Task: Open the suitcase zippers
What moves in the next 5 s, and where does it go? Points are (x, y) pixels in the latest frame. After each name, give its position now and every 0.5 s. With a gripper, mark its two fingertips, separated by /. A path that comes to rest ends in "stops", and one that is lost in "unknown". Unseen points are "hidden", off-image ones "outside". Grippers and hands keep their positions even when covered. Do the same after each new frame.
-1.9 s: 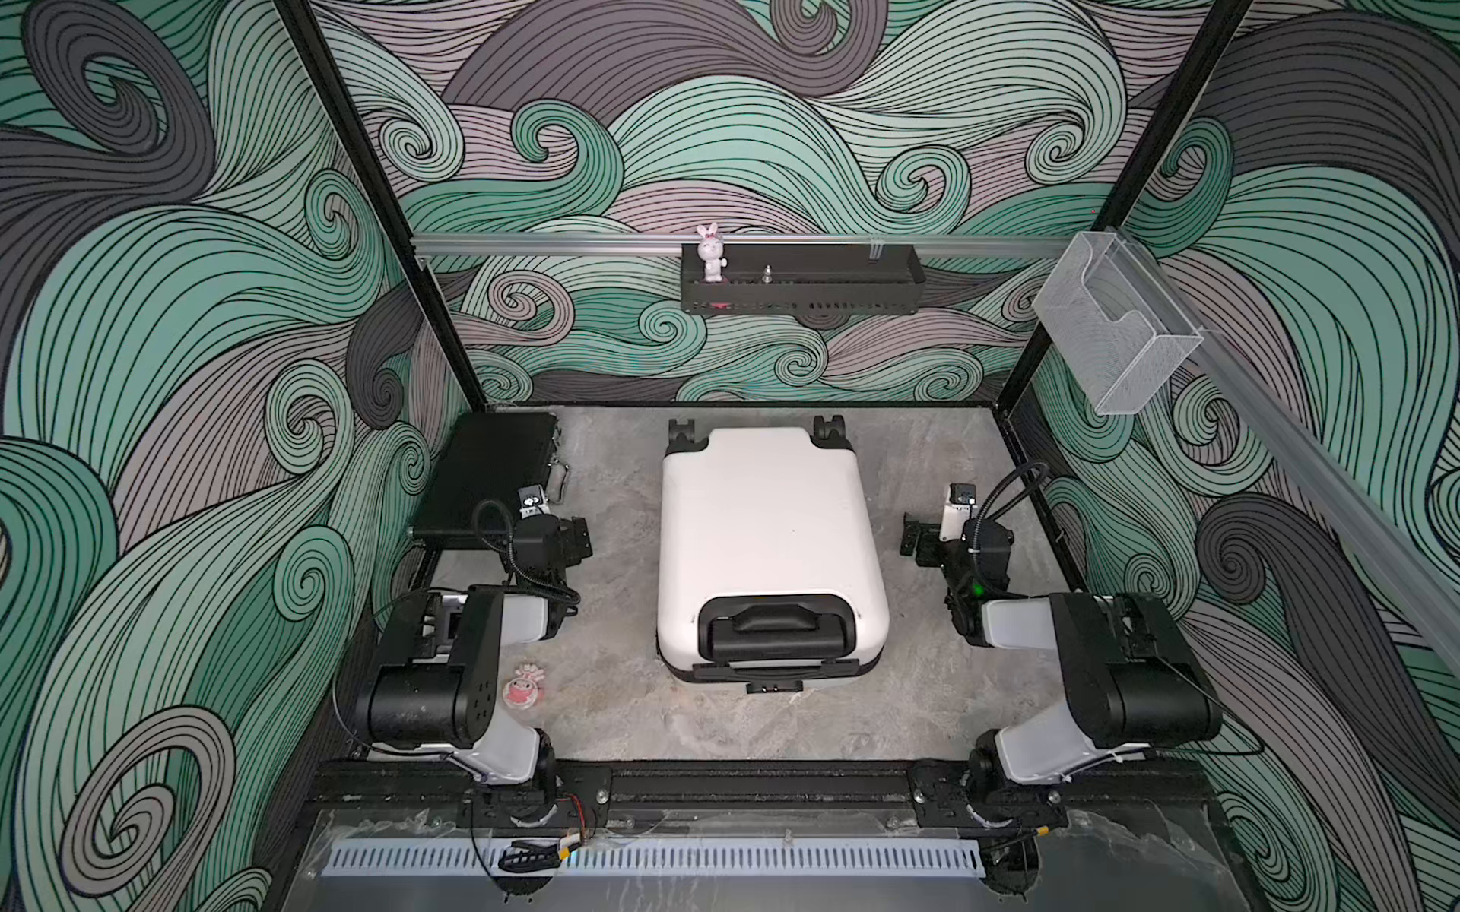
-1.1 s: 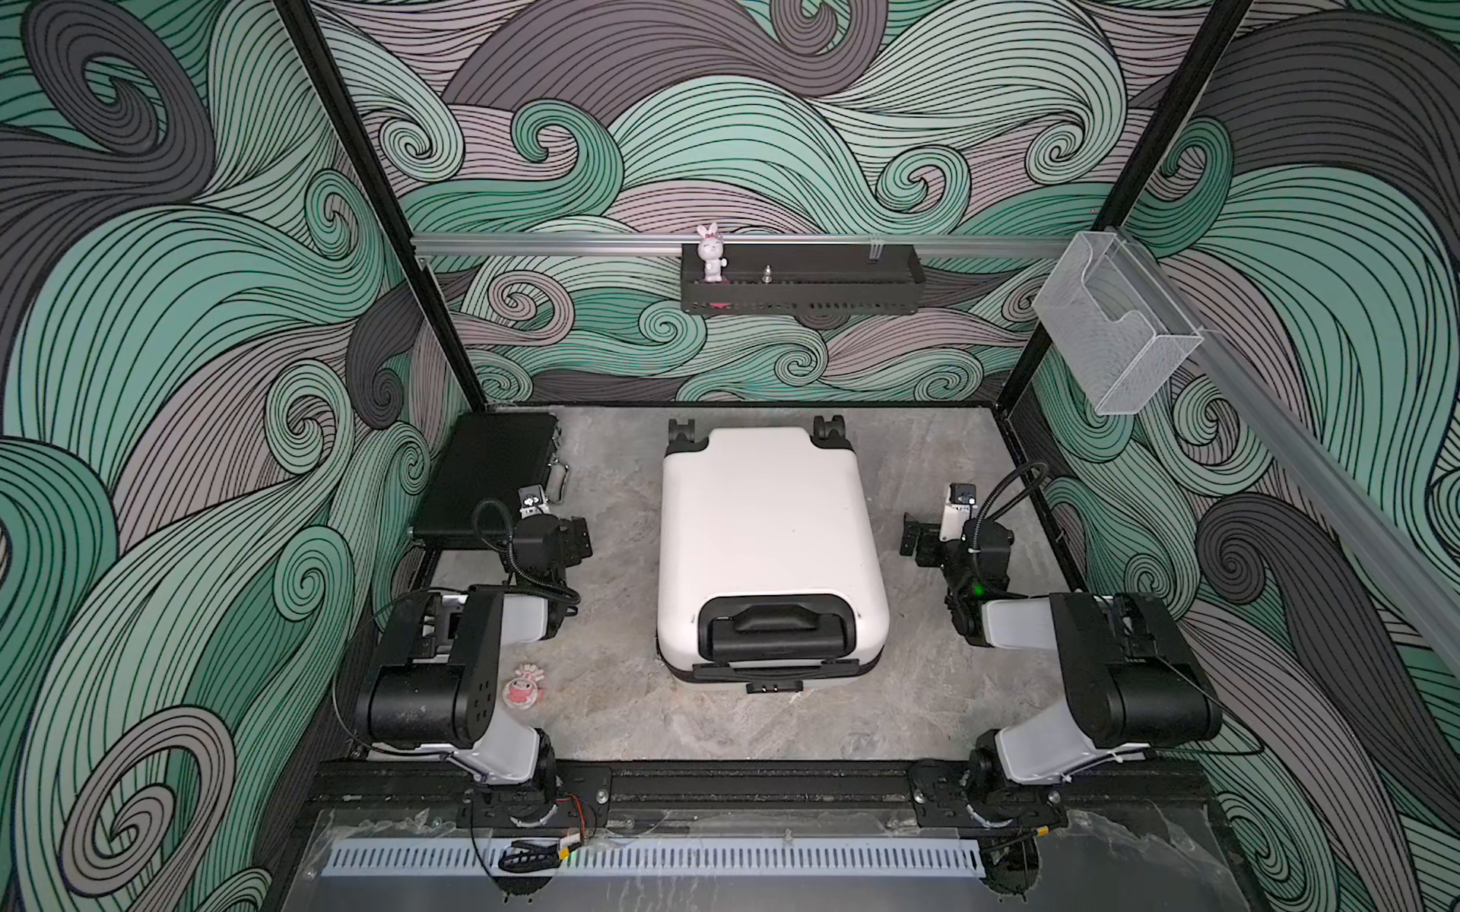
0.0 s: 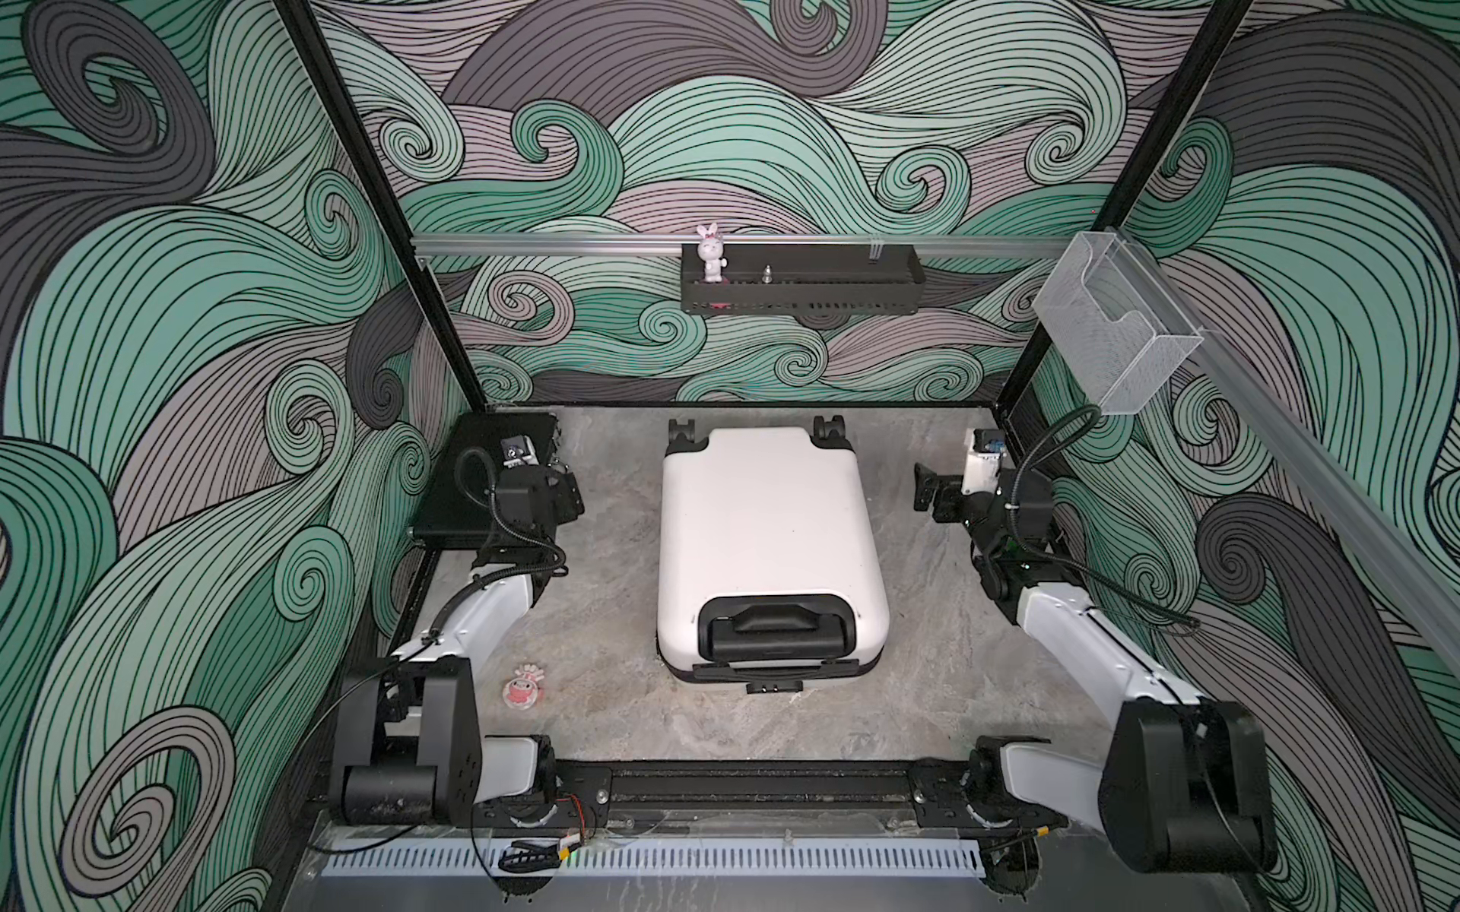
white hard-shell suitcase: (769, 554) (769, 554) (769, 554) (769, 554) (769, 554) (769, 554) (769, 554) (775, 554) (789, 547) (812, 534) (824, 540)
robot's left gripper: (520, 492)/(565, 479) (589, 509)/(626, 500) (631, 566)/(657, 569) (625, 579)/(652, 583) (619, 580)/(649, 583) (618, 579)/(648, 582) (618, 581)/(648, 584) (618, 580)/(645, 583) (627, 570)/(646, 577) (644, 571)/(657, 587) (654, 583)/(663, 604)
robot's right gripper: (916, 467)/(974, 466) (874, 524)/(923, 487) (882, 688)/(893, 611) (835, 718)/(827, 649) (792, 693)/(785, 648) (771, 677)/(766, 633) (767, 663)/(764, 633) (766, 660)/(764, 639) (785, 643)/(783, 623) (800, 600)/(800, 583) (808, 598)/(808, 581)

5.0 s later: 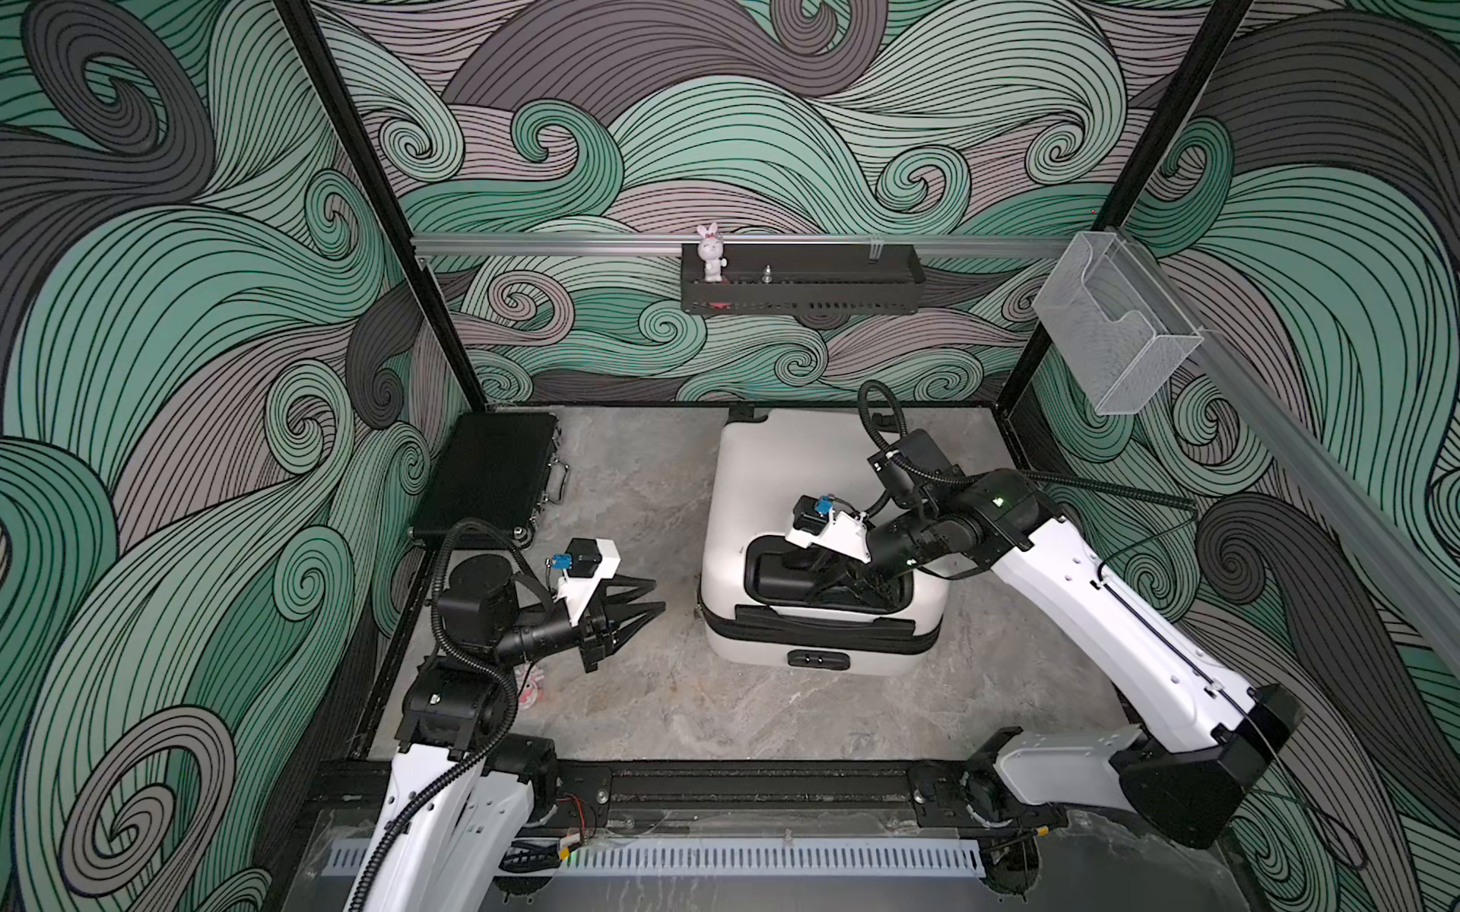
robot's left gripper: (654, 583)/(663, 604) (666, 597)/(672, 618) (694, 626)/(696, 641) (694, 608)/(699, 627) (698, 606)/(701, 621) (705, 617)/(705, 619) (703, 622)/(703, 624) (704, 621)/(704, 623) (710, 628)/(711, 629) (736, 646)/(737, 648) (738, 667)/(744, 681)
robot's right gripper: (808, 598)/(808, 581) (814, 594)/(812, 576) (815, 594)/(813, 577) (815, 595)/(814, 577) (815, 595)/(814, 577) (815, 595)/(814, 578) (811, 586)/(811, 569) (789, 584)/(792, 567) (747, 580)/(755, 564) (715, 561)/(726, 548) (738, 576)/(748, 563)

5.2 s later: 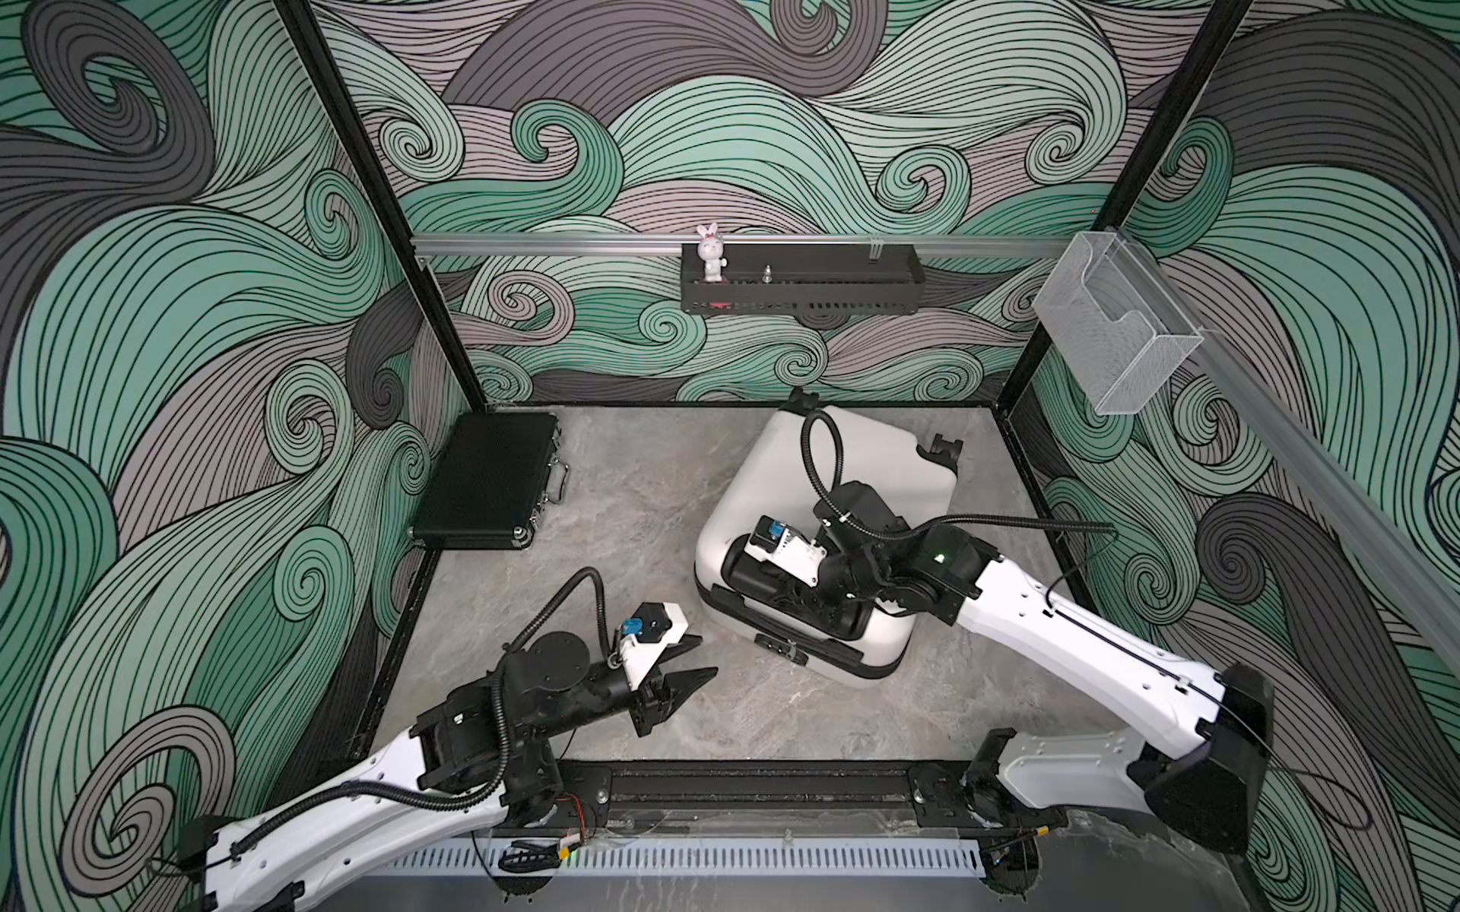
white hard-shell suitcase: (824, 540) (771, 547) (753, 549) (753, 549) (751, 550) (746, 551) (733, 548) (721, 545) stops
robot's left gripper: (703, 640)/(718, 669) (684, 629)/(701, 669) (713, 607)/(731, 649) (749, 610)/(766, 648) (768, 625)/(781, 658) (775, 626)/(781, 639) (768, 598)/(776, 611) (763, 590)/(772, 603) (771, 583)/(780, 595) stops
robot's right gripper: (769, 603)/(775, 587) (768, 646)/(765, 627) (784, 625)/(788, 575) (861, 637)/(886, 598) (869, 642)/(895, 607) (871, 641)/(898, 608) (840, 658)/(857, 637) (826, 663)/(838, 647) (811, 655)/(822, 639) (802, 644)/(813, 631) (800, 629)/(806, 623)

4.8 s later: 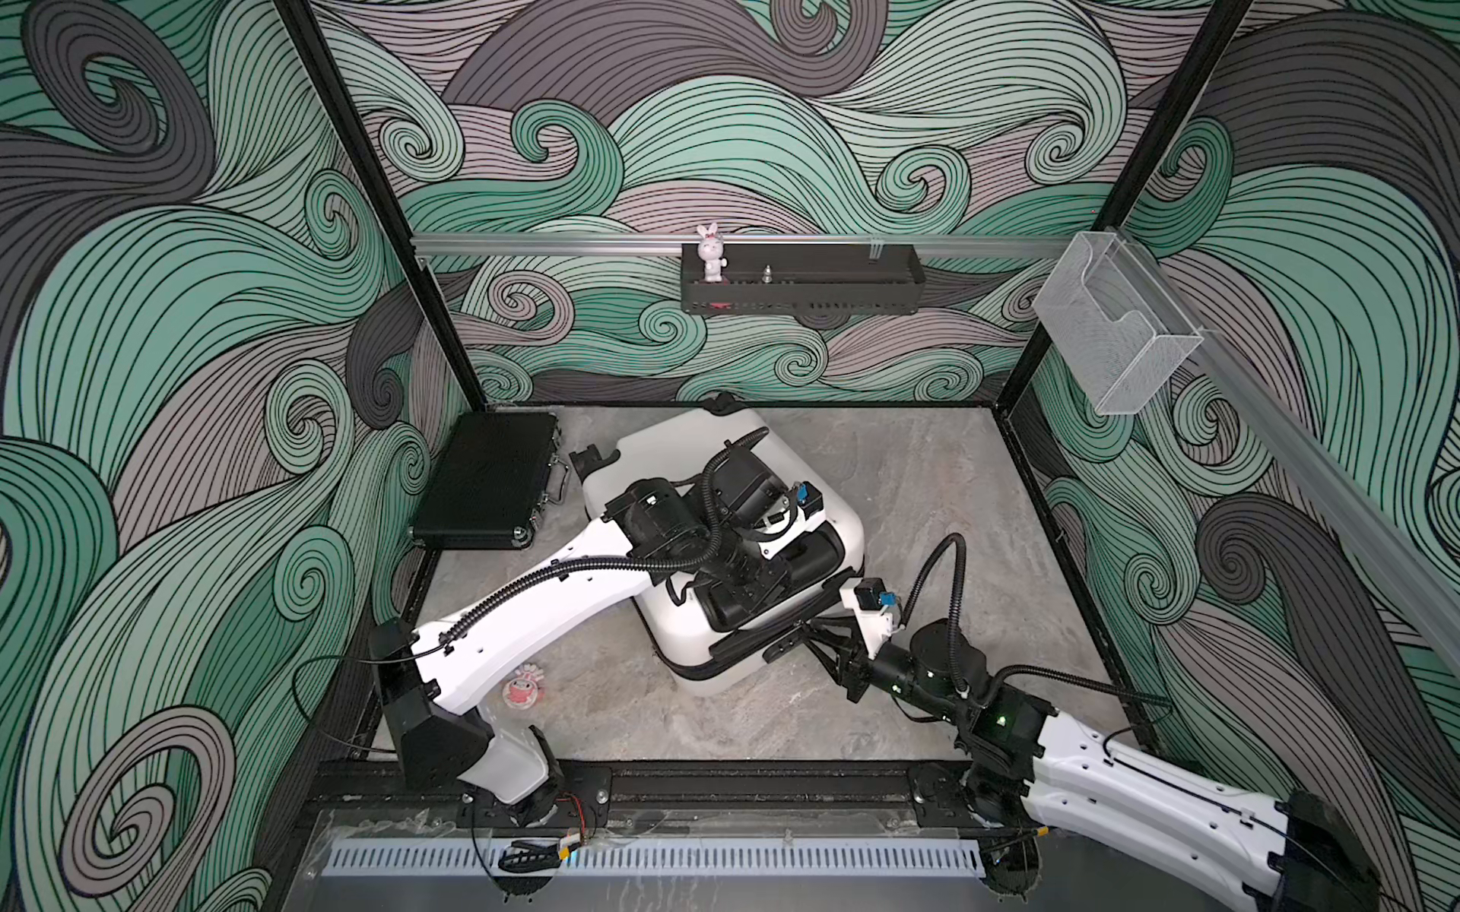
white hard-shell suitcase: (723, 540) (723, 538) (721, 538) (719, 548) (733, 566) (737, 585) (735, 579) (735, 575) (737, 571) (742, 565) (746, 561)
robot's left gripper: (779, 578)/(788, 589) (781, 572)/(791, 583) (774, 573)/(784, 584) (764, 592)/(772, 605) (754, 640)/(758, 655) (734, 695)/(733, 711) (707, 634)/(716, 673) (619, 524)/(668, 536) (643, 511)/(683, 510) (684, 471)/(715, 470) (652, 466)/(687, 467)
robot's right gripper: (800, 635)/(809, 624) (803, 631)/(803, 630) (840, 610)/(841, 610) (856, 578)/(857, 578) (838, 561)/(838, 561) (834, 516)/(835, 516) (861, 502)/(877, 501) (872, 554)/(895, 554) (850, 639)/(868, 634) (786, 676)/(806, 661) (836, 606)/(864, 587)

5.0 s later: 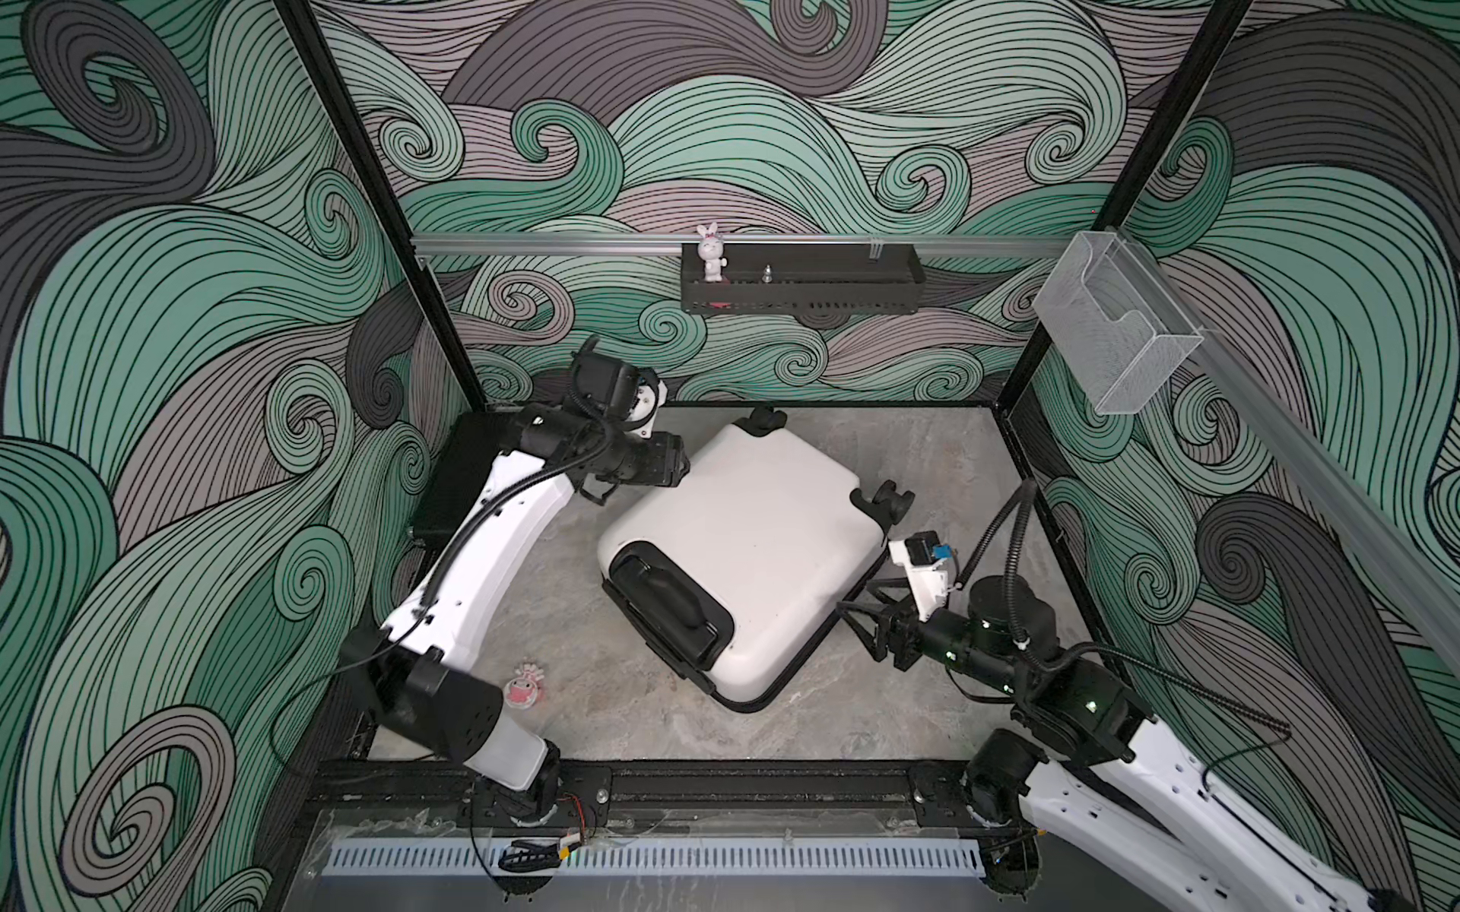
white hard-shell suitcase: (746, 561) (746, 561) (746, 561) (742, 560) (729, 549) (719, 540) stops
robot's left gripper: (651, 466)/(687, 467) (599, 593)/(638, 580) (628, 608)/(663, 591) (624, 586)/(646, 575) (593, 542)/(611, 537) (588, 527)/(606, 522) (590, 527)/(607, 522) (590, 527)/(607, 523) (589, 532)/(606, 527) (584, 539)/(602, 534) (608, 479)/(640, 486)
robot's right gripper: (836, 606)/(864, 587) (872, 578)/(901, 578) (829, 620)/(850, 610) (877, 590)/(904, 586) (868, 603)/(887, 596) (838, 627)/(856, 612) (834, 623)/(848, 612) (847, 609)/(848, 608) (860, 595)/(861, 595) (850, 563)/(851, 563) (852, 567)/(853, 566)

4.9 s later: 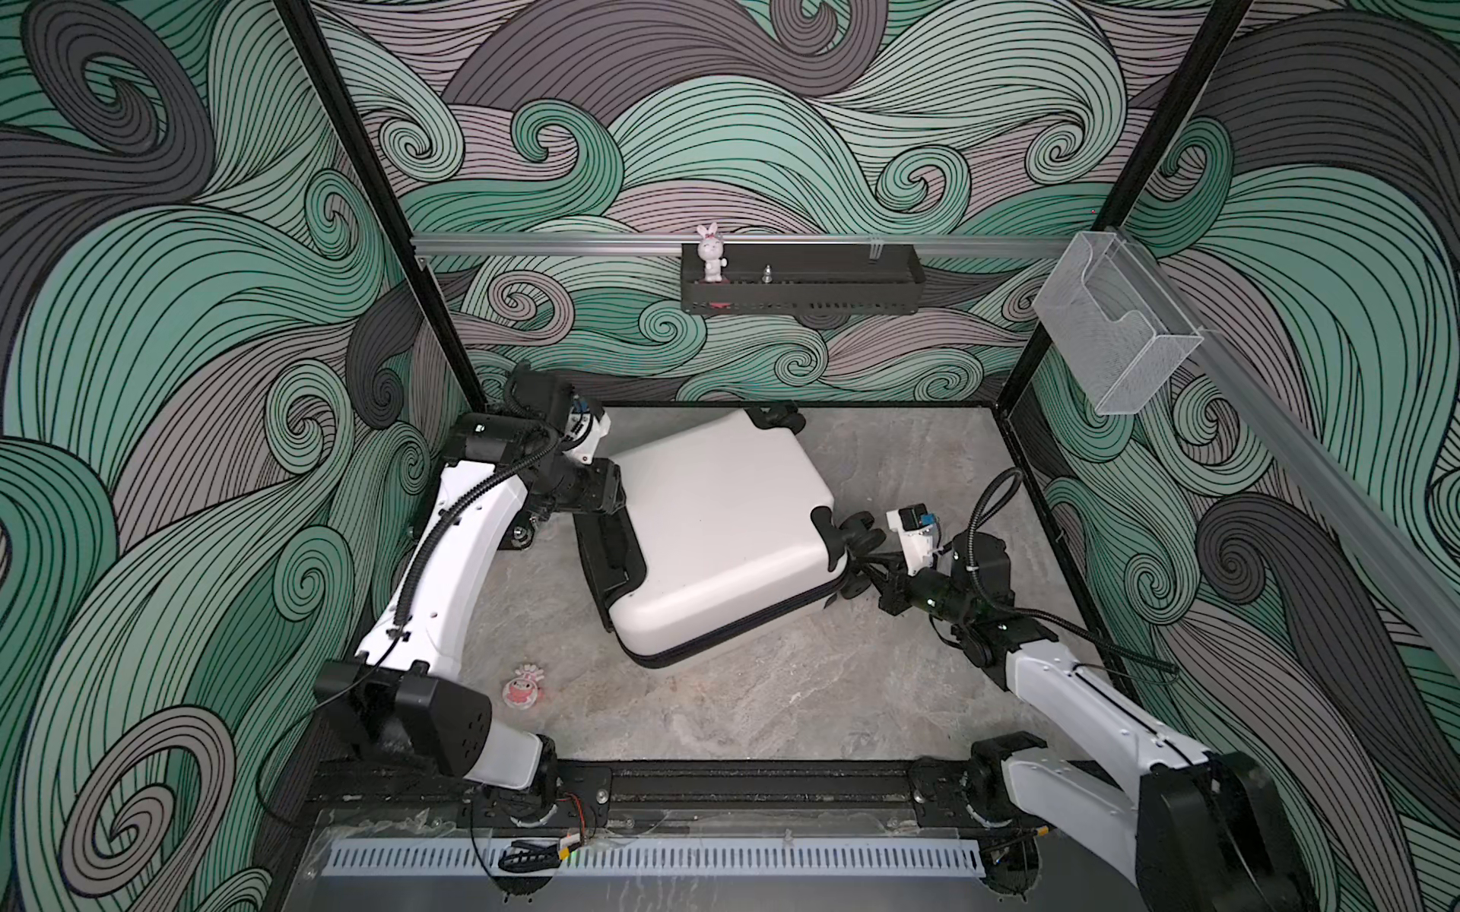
white hard-shell suitcase: (712, 534) (697, 545) (691, 549) (691, 549) (687, 554) (678, 562) (665, 585) (662, 591) (665, 585) (673, 578) (675, 577)
robot's left gripper: (593, 500)/(625, 502) (742, 516)/(762, 548) (819, 556)/(831, 601) (831, 560)/(842, 604) (828, 569)/(833, 589) (811, 607)/(813, 631) (787, 637)/(785, 665) (787, 656)/(783, 684) (789, 637)/(789, 665) (773, 549)/(789, 606) (686, 544)/(720, 597)
robot's right gripper: (855, 559)/(856, 559) (835, 593)/(836, 593) (834, 599)/(835, 598) (835, 601)/(836, 600) (836, 602)/(836, 601) (821, 598)/(822, 598) (816, 537)/(817, 536) (799, 512)/(800, 512) (826, 502)/(845, 496) (849, 556)/(873, 523) (850, 676)/(851, 615)

